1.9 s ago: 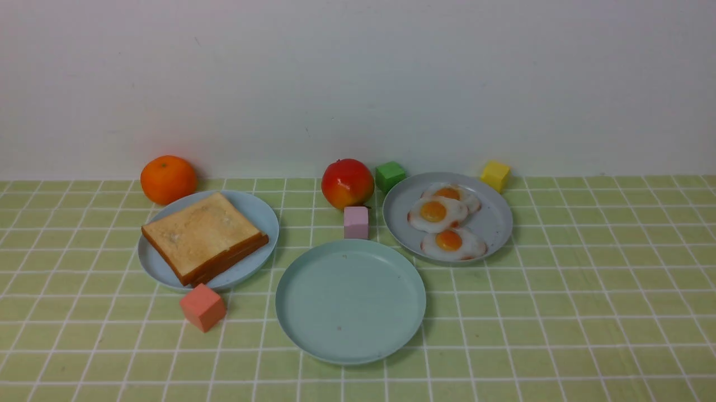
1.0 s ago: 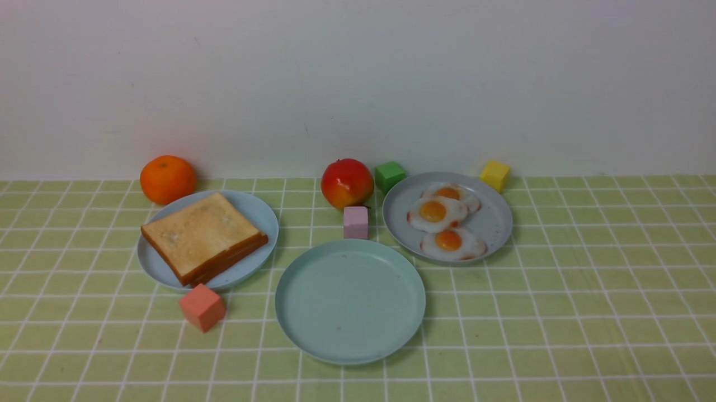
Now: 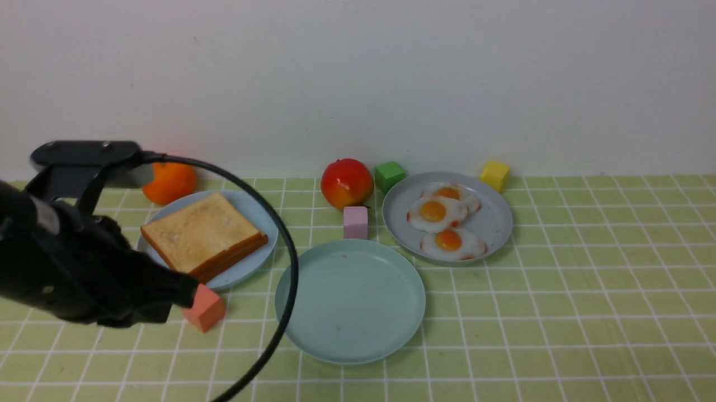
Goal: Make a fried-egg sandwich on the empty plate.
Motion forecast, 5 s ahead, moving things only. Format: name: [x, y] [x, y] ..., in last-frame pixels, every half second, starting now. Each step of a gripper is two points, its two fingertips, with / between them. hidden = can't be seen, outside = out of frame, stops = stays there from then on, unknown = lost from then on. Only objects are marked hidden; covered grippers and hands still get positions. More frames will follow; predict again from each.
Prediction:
toast slice: [205, 234] [205, 234] [205, 234] [205, 234] [235, 239] [285, 246] [327, 264] [351, 293] [352, 300] stops
robot's left gripper: [156, 309]/[161, 310] [201, 268]/[205, 269] [209, 228]/[214, 229] [216, 228]/[239, 246] [220, 242]/[230, 252] [227, 193]/[228, 194] [371, 274]/[372, 276] [375, 296]/[383, 314] [375, 232]/[392, 252] [202, 222]/[202, 222] [16, 300]/[16, 300]
robot's right gripper: outside outside outside outside outside outside outside outside outside [515, 249]/[540, 253] [452, 210]/[471, 219]

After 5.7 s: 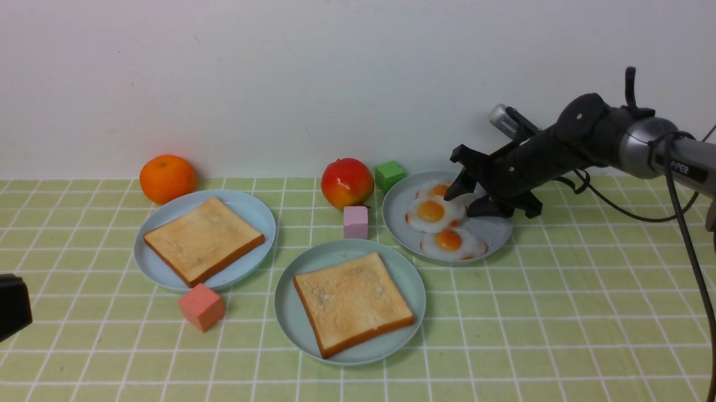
fried egg: [436, 213] [431, 208] [426, 203] [393, 208] [346, 286] [348, 291] stops
robot's left gripper: [24, 296]/[24, 296] [26, 299]/[26, 299] [26, 299]/[26, 299] outside outside [61, 355]/[63, 356] [252, 331]/[252, 331] [227, 243]/[229, 244] [208, 235]/[235, 249] [209, 236]/[235, 254] [207, 220]/[234, 239]
robot's right gripper: [447, 196]/[469, 211] [449, 208]/[462, 217] [449, 207]/[454, 210] [413, 189]/[418, 192] [360, 264]/[367, 266] [411, 242]/[442, 251] [634, 230]/[635, 230] outside [707, 342]/[710, 341] [704, 343]/[708, 342] [700, 347]/[705, 345]

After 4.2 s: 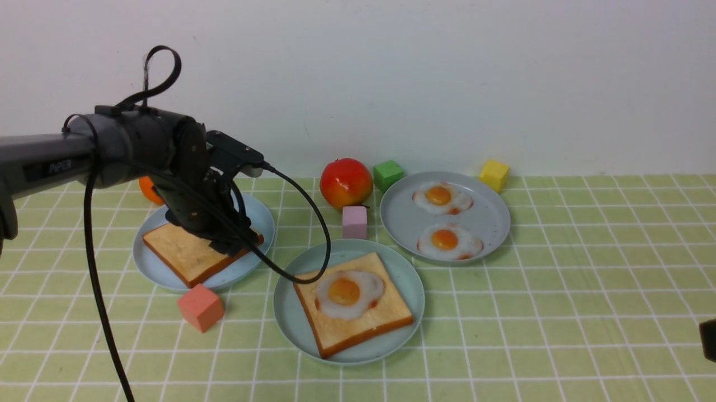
toast slice: [204, 240] [204, 240] [204, 240] [204, 240] [266, 228] [331, 265] [348, 288] [351, 293] stops
robot's left gripper: [208, 233]/[235, 251] [208, 231]/[234, 250] [215, 231]/[239, 251] [218, 249]/[229, 260] [259, 203]/[262, 205] [357, 278]/[359, 281] [368, 304]/[371, 308] [360, 278]/[385, 316] [246, 221]/[247, 222] [154, 347]/[154, 347] [165, 381]/[165, 381]
robot's right gripper: [706, 341]/[710, 340] [703, 344]/[708, 343] [699, 347]/[706, 345] [683, 358]/[690, 356] outside outside outside outside outside outside outside

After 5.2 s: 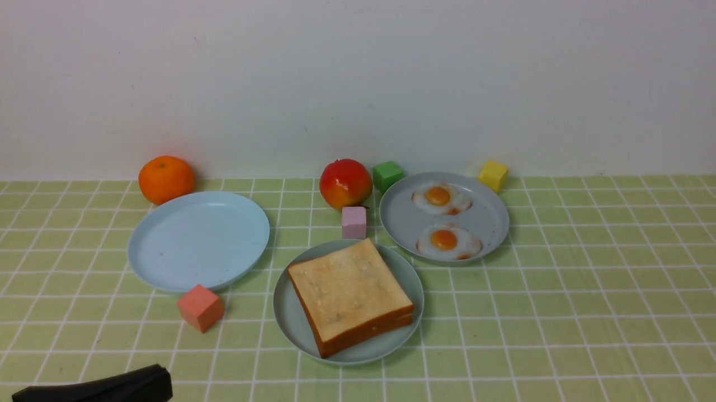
robot's left gripper: [165, 384]/[165, 384] [165, 384]/[165, 384] [164, 385]/[166, 386] [164, 385]/[166, 387] [161, 386]/[163, 388] outside outside stops

